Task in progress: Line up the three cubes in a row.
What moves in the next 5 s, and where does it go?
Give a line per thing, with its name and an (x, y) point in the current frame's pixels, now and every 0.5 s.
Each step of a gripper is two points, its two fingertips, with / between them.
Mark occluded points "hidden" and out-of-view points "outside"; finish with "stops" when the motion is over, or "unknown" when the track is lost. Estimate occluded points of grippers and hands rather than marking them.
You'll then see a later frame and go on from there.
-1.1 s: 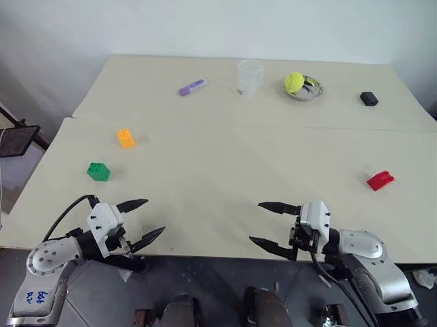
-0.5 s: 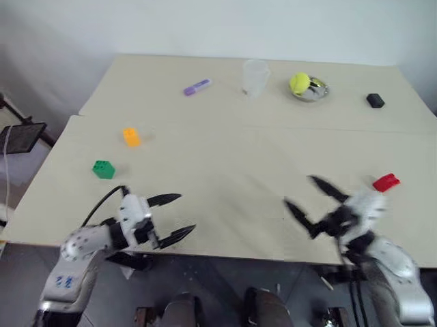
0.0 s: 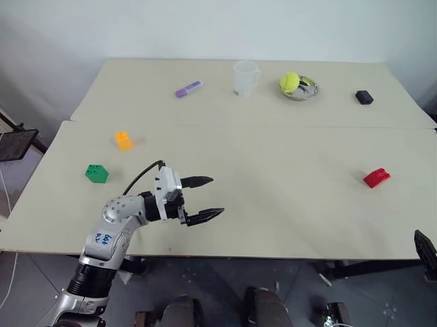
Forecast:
red toy brick: (376, 178) (379, 178) (370, 176) (313, 174) (246, 190) stops
green toy brick: (97, 174) (99, 173) (99, 173) (96, 174) (100, 171) (96, 173) (95, 173) (95, 173) (100, 169) (182, 185) (201, 187)
left gripper: (213, 179)/(225, 209) (215, 181)/(226, 211) (212, 181)/(224, 212) (206, 182)/(218, 213) (188, 189)/(202, 216) (157, 183)/(177, 206) (46, 205)/(82, 201) (77, 169)/(107, 168) (92, 173)/(106, 173) (176, 179)/(180, 194) (196, 180)/(199, 194)
right gripper: (436, 219)/(417, 230) (408, 173)/(380, 182) (371, 174)/(355, 183) (314, 170)/(306, 182) (248, 180)/(245, 199) (245, 169)/(247, 199) (260, 171)/(254, 204) (251, 179)/(245, 217) (255, 184)/(247, 221) (281, 188)/(270, 223) (283, 193)/(272, 228)

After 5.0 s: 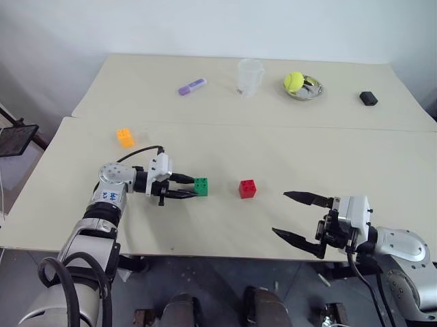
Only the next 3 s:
orange toy brick: (125, 138) (118, 140) (129, 137) (128, 136) (131, 147) (143, 165) (155, 182)
left gripper: (196, 180)/(199, 194) (141, 184)/(156, 206) (92, 166)/(121, 175) (105, 144)/(133, 145) (124, 144)/(146, 148) (139, 159)/(153, 169) (155, 174)/(160, 189)
right gripper: (283, 193)/(272, 228) (270, 173)/(258, 208) (261, 173)/(252, 208) (258, 186)/(250, 219) (263, 192)/(255, 224) (271, 194)/(263, 226) (280, 196)/(271, 229)

